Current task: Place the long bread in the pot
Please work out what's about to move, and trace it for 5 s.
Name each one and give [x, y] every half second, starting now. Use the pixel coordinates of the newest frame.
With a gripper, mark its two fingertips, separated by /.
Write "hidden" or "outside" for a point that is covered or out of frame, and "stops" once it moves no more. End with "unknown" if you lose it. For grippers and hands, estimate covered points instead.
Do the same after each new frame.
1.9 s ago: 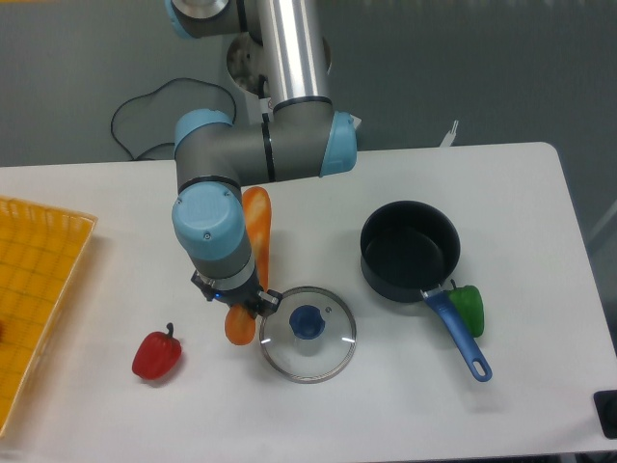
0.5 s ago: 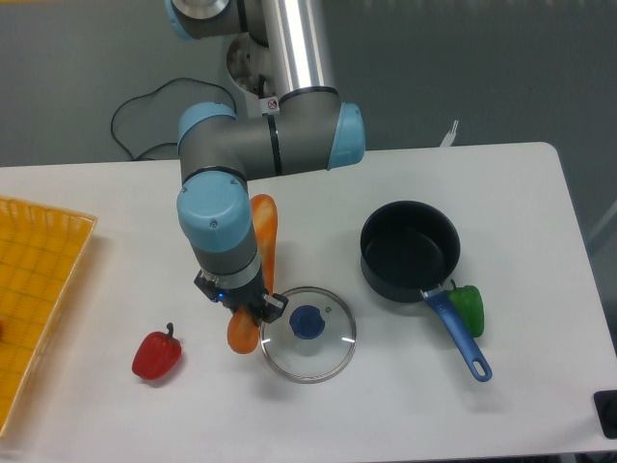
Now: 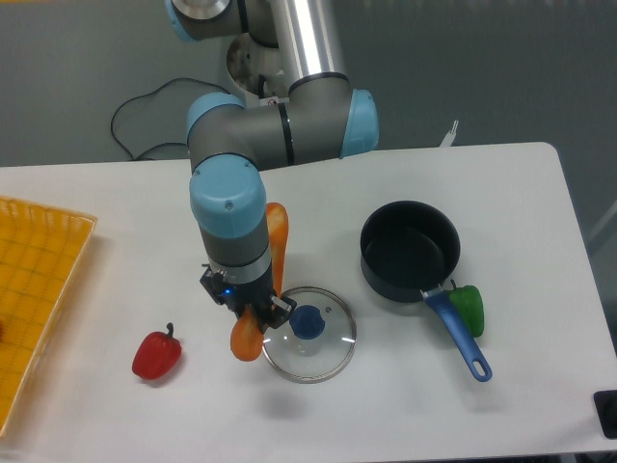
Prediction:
long orange bread: [262, 281] [279, 286] [298, 289] [318, 290] [337, 289] [350, 286] [362, 284] [373, 280] [381, 276] [386, 271] [388, 269]
gripper: [263, 326]/[241, 316] [277, 330]/[255, 318] [289, 337]/[266, 324] [303, 336]/[283, 321] [324, 333]/[305, 318] [328, 332]/[310, 316] [344, 328]/[327, 311] [355, 323]/[338, 306] [357, 317]/[342, 301] [364, 308]/[348, 291] [363, 302]/[349, 285]

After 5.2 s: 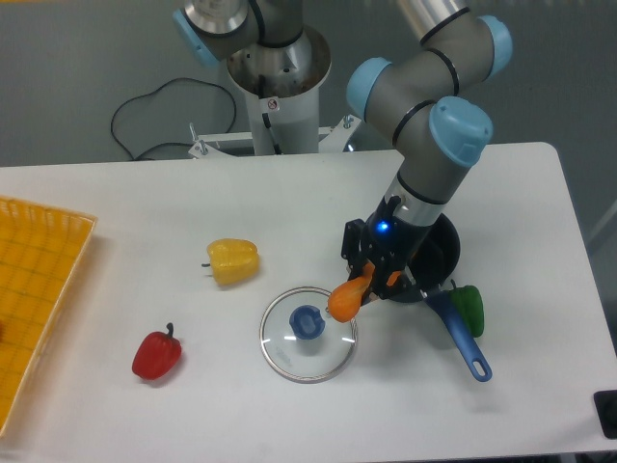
long orange bread: [389, 268] [394, 261] [395, 259] [394, 258] [394, 256] [394, 256] [395, 255] [397, 254] [391, 258] stops
gripper: [364, 302]/[349, 286] [371, 292]/[357, 275] [373, 287]/[359, 271] [370, 285]/[357, 268] [373, 283]/[358, 264] [371, 282]/[357, 263] [372, 282]/[358, 262] [374, 279]/[359, 259] [385, 285]/[360, 251] [390, 284]/[359, 244] [386, 281]/[353, 241]

